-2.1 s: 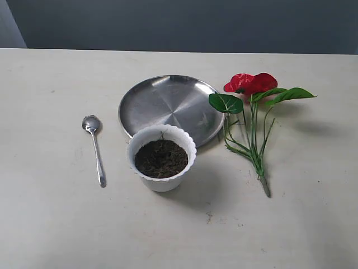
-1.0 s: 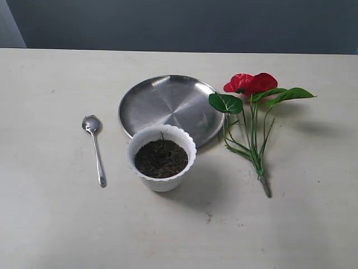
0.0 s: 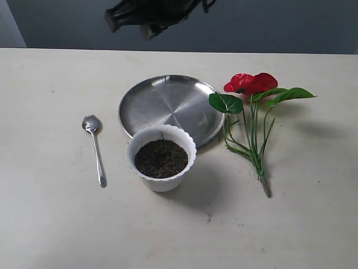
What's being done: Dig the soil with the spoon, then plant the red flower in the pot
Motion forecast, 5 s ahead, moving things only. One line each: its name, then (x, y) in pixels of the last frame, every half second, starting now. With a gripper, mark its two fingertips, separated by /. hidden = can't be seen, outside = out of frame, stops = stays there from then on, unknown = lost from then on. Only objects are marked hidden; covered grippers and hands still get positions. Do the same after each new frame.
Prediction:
robot's right gripper: (141, 37)/(150, 33) (95, 99)/(115, 89) (91, 142)/(110, 129) (81, 144)/(101, 132) (84, 158)/(104, 148) (81, 160)/(102, 149) (82, 158)/(103, 147) (82, 158)/(103, 148) (85, 156)/(105, 147) (83, 153)/(103, 143) (84, 153)/(104, 143)

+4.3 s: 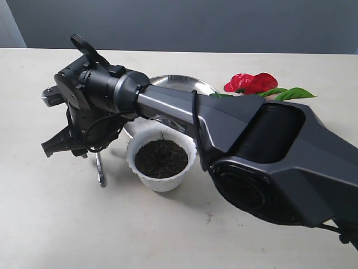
metal spoon: (96, 147) (96, 147) (96, 147) (94, 141) (86, 114) (77, 86) (75, 47) (144, 49) (206, 104) (219, 129) hidden
robot's right gripper: (82, 154)/(103, 144) (83, 153)/(103, 143) (82, 151)/(103, 141) (88, 159)/(106, 150) (98, 159)/(101, 157) (85, 143)/(87, 142) (81, 52)/(83, 50) (136, 58)/(138, 56) (232, 108)/(234, 105) (239, 120)/(239, 116) (225, 102)/(223, 99)

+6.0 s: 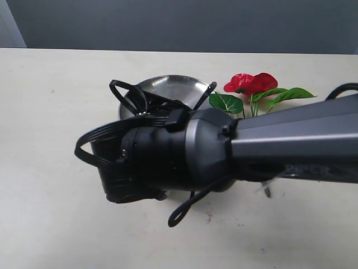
metal spoon: (186, 120) (186, 121) (187, 117) (188, 112) (185, 118) (181, 116) (175, 93) (167, 54) (163, 75) (172, 104) (173, 108)
robot's right gripper: (190, 121)/(187, 119) (191, 111)/(188, 109) (191, 122)/(188, 120) (202, 95)/(200, 93) (191, 120)/(189, 118) (190, 116)/(187, 114) (215, 75)/(213, 72) (187, 71)/(188, 68) (172, 84)/(173, 83) (181, 111)/(182, 110) (179, 110)/(181, 109)

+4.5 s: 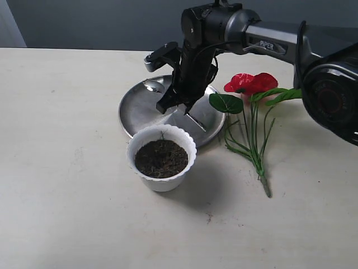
metal spoon: (172, 104) (173, 108) (173, 110) (172, 112) stops
robot's right gripper: (181, 111)/(182, 110) (179, 110)/(181, 109) (179, 118)/(183, 115) (181, 76)/(186, 73) (225, 19)/(232, 17) (245, 127)/(270, 125) (256, 125)/(286, 130) (266, 117)/(294, 123) (252, 111)/(278, 117) (242, 126)/(261, 129) (252, 123)/(254, 124)

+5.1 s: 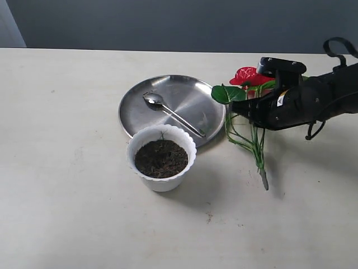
red flower with green leaves: (258, 110) (246, 57) (234, 3) (204, 21) (173, 39) (143, 57) (146, 67) (147, 73) (149, 77) (151, 81) (157, 85)
robot's right gripper: (253, 120)/(255, 120) (264, 56)/(266, 56) outside (184, 2)/(186, 1) (149, 50)/(151, 49) (140, 74)/(142, 73) (145, 87)/(147, 86) (144, 93)/(146, 93) (148, 103)/(150, 102) (146, 111)/(148, 110) (153, 122)/(154, 121)

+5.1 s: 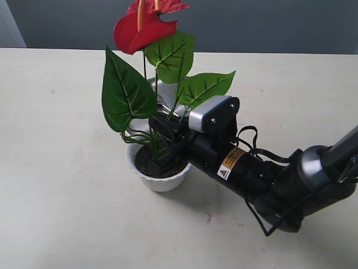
red flower with green leaves: (158, 86) (159, 87) (159, 87) (160, 88) (165, 88) (165, 84) (162, 80) (158, 77) (159, 82) (177, 89) (180, 87)
robot's right gripper: (153, 123)/(155, 122) (154, 123)/(155, 122) (153, 123)/(155, 122) (153, 124)/(155, 123) (149, 139)/(160, 132) (142, 129)/(164, 117) (146, 134)/(168, 121) (163, 122)/(164, 121) (170, 135)/(171, 134) (176, 142)/(178, 141) (180, 140)/(181, 140)

